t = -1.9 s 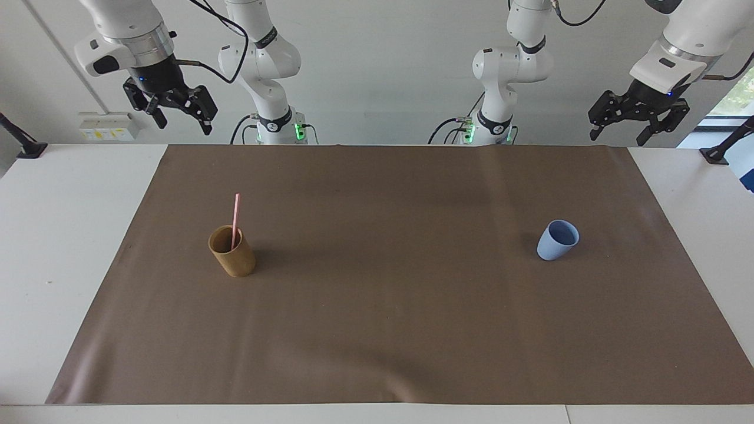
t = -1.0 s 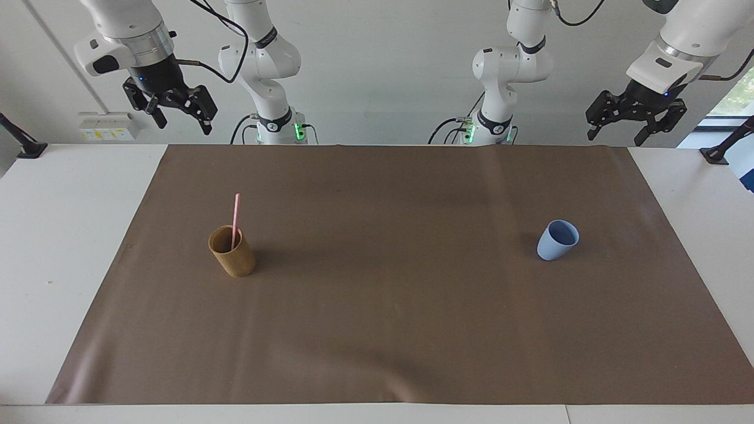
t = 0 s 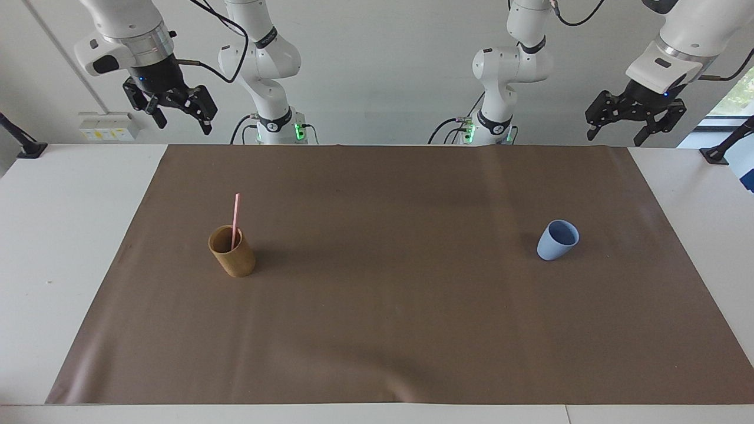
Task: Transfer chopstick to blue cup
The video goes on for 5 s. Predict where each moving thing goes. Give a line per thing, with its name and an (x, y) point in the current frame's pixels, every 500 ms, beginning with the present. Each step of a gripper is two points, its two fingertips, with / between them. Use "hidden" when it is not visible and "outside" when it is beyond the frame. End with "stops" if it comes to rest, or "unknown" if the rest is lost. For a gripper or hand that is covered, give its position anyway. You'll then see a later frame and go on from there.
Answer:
blue cup: (557, 240) (557, 240) (557, 240) (557, 240) (557, 240) (557, 240) (557, 240) (557, 240) (537, 240) (508, 240) (450, 231)
robot's left gripper: (593, 137)/(637, 142) (593, 137)/(637, 142) (595, 143)/(639, 148) (587, 175)/(629, 180) (584, 207)/(622, 212) (573, 237)/(608, 241) (564, 245)/(592, 248) (569, 248)/(576, 248) (564, 246)/(565, 246) (499, 243)/(500, 243) (422, 228)/(423, 228)

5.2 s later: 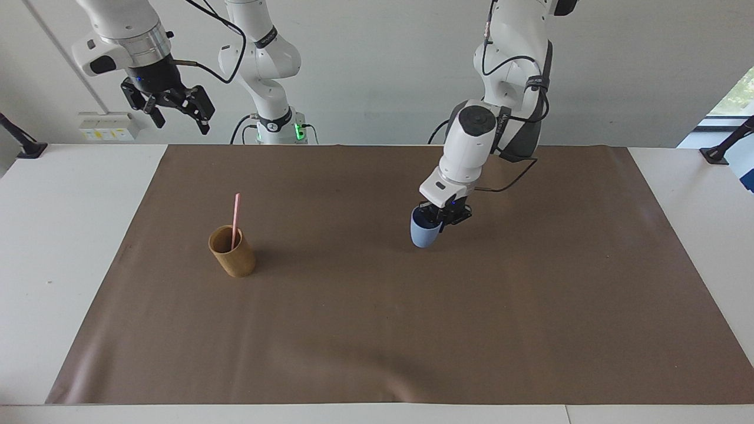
blue cup: (425, 227) (376, 228) stops
pink chopstick: (234, 230) (234, 230) (234, 230) (234, 230) (234, 230) (234, 230) (234, 230) (233, 234) (234, 236) (229, 234) (223, 215)
robot's left gripper: (407, 229)/(408, 229) (383, 234)/(394, 234) (393, 226)/(427, 226) (464, 217)/(499, 219) (544, 190)/(584, 195) (587, 155)/(630, 158) stops
robot's right gripper: (163, 125)/(205, 131) (163, 125)/(205, 131) (164, 125)/(206, 131) (168, 141)/(209, 147) (185, 177)/(223, 182) (211, 201)/(245, 206) (218, 203)/(250, 209) (231, 208)/(241, 210) (234, 209)/(237, 209) (229, 204)/(232, 205) (220, 168)/(223, 168)

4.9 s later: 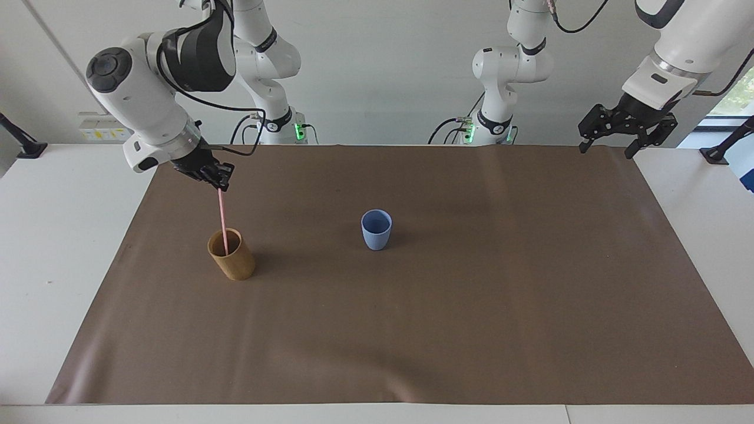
pink chopstick: (223, 223) (226, 187) (273, 167) (345, 168) (383, 189) (380, 203) stops
robot's right gripper: (220, 176)/(224, 177) (226, 139)/(229, 139) (280, 132)/(283, 133) (352, 133)/(354, 134) (392, 154)/(395, 156) (391, 169)/(393, 171) (382, 179)/(388, 183) (349, 177)/(380, 190) (286, 177)/(325, 182) (237, 160)/(278, 163) (201, 139)/(243, 144)

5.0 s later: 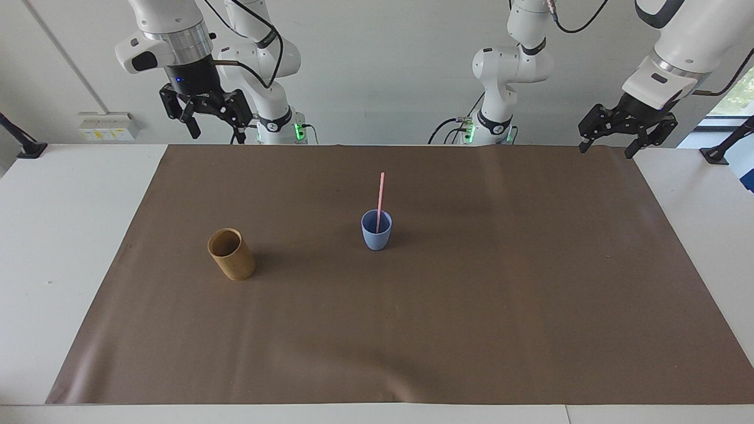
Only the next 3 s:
robot's right gripper: (199, 136)/(241, 140) (173, 119)/(217, 122) (175, 128)/(218, 132) (175, 127)/(218, 130) (164, 128)/(205, 132) stops

